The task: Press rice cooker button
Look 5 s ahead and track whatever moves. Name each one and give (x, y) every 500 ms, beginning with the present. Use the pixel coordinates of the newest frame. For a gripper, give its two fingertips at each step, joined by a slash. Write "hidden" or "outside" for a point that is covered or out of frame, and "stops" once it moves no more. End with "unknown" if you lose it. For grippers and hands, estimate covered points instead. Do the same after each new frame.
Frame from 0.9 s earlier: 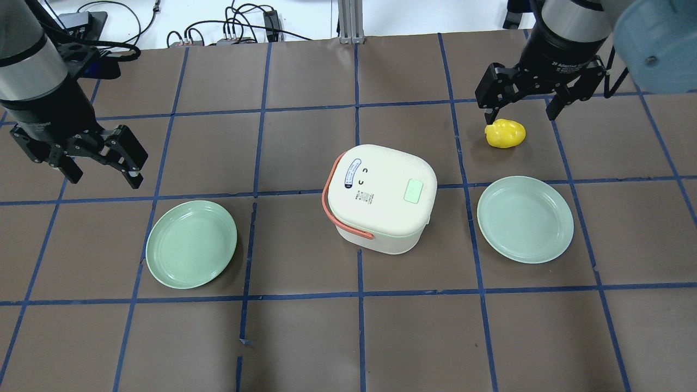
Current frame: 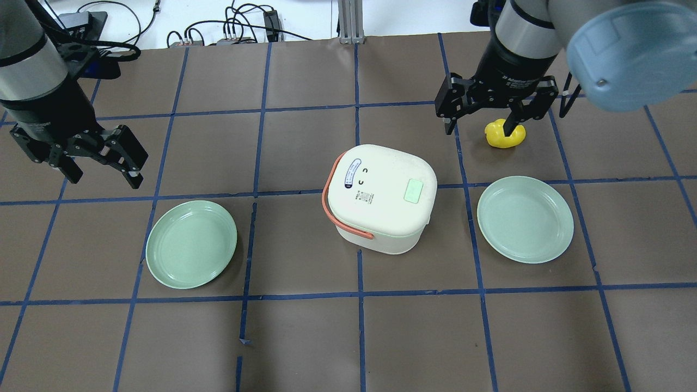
robot's right gripper: (448, 131)/(503, 133) (426, 151)/(452, 153) (426, 154)/(428, 154) (418, 162)/(419, 162) (412, 170)/(414, 170) (412, 179)/(414, 179) (412, 183)/(415, 183) (413, 182)/(415, 182) (412, 183)/(415, 184) (408, 189)/(410, 189) (408, 190)/(410, 190)

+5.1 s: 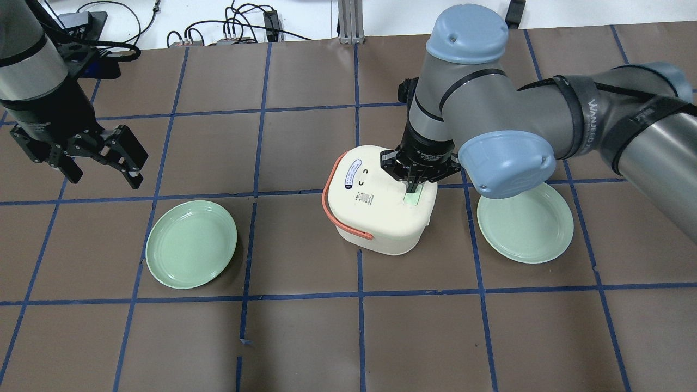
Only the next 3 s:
robot's right gripper: (408, 190)/(411, 190) (412, 189)/(415, 189) (412, 195)/(415, 195) (414, 193)/(417, 193) (423, 142)/(436, 143) (444, 111)/(496, 110) (451, 114)/(509, 112)

